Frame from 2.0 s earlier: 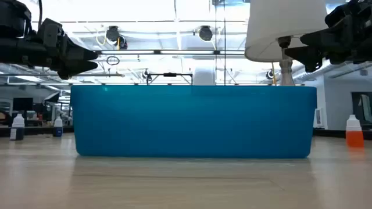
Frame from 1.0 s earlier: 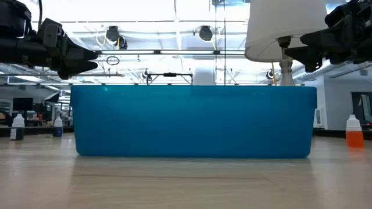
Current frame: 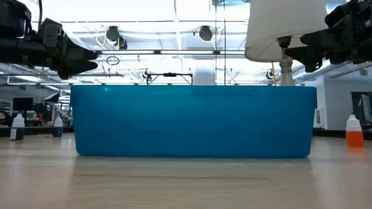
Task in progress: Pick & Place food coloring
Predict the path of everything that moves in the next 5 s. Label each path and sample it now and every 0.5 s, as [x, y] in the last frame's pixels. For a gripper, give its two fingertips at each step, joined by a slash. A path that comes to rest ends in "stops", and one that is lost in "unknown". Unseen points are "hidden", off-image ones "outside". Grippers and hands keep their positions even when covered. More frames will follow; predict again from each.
robot's right gripper: [296, 55]/[284, 65] [296, 55]/[284, 65] [296, 55]/[284, 64] [296, 46]/[284, 60] [288, 37]/[281, 55] [294, 31]/[284, 51] [300, 31]/[303, 47] [349, 82]/[349, 80] [353, 123]/[352, 119] [345, 130]/[345, 126] [345, 129]/[345, 126]

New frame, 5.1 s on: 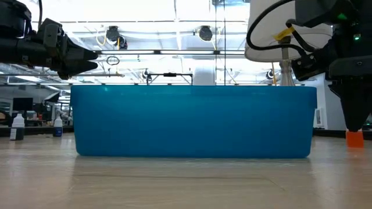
orange food coloring bottle: [354, 132] [350, 128] [317, 88] [277, 35] hidden hidden hidden hidden hidden hidden hidden
robot's right gripper: [345, 129]/[345, 127] [345, 128]/[345, 127] [312, 93]/[312, 93] [240, 19]/[240, 22] [215, 83]/[215, 84] [258, 119]/[257, 119] [273, 130]/[271, 130] [268, 123]/[265, 124] [267, 110]/[263, 113] [282, 59]/[280, 63] [295, 88]/[296, 87]

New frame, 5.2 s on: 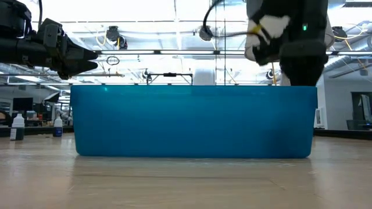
robot's right gripper: [296, 108]/[297, 107] [292, 127]/[294, 125] [292, 127]/[295, 126] [295, 127]/[296, 126] [286, 117]/[287, 117] [247, 45]/[248, 47] [227, 41]/[227, 42] [236, 112]/[235, 112] [230, 128]/[230, 128] [229, 132]/[229, 130] [230, 112]/[230, 112]

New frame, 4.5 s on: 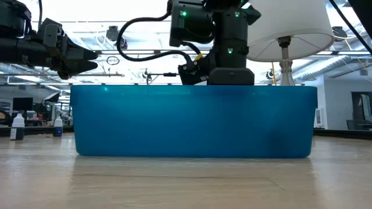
robot's right gripper: [229, 132]/[229, 130] [230, 112]/[230, 112] [263, 71]/[264, 71] [295, 90]/[299, 87] [298, 122]/[303, 119] [295, 125]/[300, 123] [296, 124]/[300, 123] [298, 124]/[299, 123] [267, 71]/[268, 72] [246, 78]/[246, 79] [250, 120]/[250, 120]

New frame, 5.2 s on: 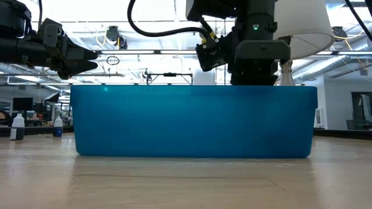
robot's right gripper: [250, 123]/[249, 122] [253, 125]/[252, 124] [253, 86]/[253, 88] [269, 78]/[273, 75] [276, 112]/[283, 110] [274, 117]/[282, 115] [272, 117]/[280, 115] [272, 117]/[279, 116] [272, 117]/[279, 116] [270, 125]/[278, 124] [274, 126]/[281, 125]

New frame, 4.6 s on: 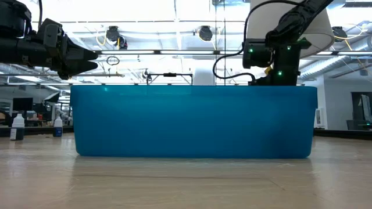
robot's right gripper: [272, 126]/[280, 124] [274, 126]/[281, 125] [273, 125]/[277, 125] [274, 125]/[276, 125] [274, 126]/[279, 125] [276, 126]/[281, 126] [278, 126]/[282, 126] [278, 126]/[279, 125] [269, 100]/[269, 101] [254, 81]/[254, 82] [253, 118]/[253, 117]

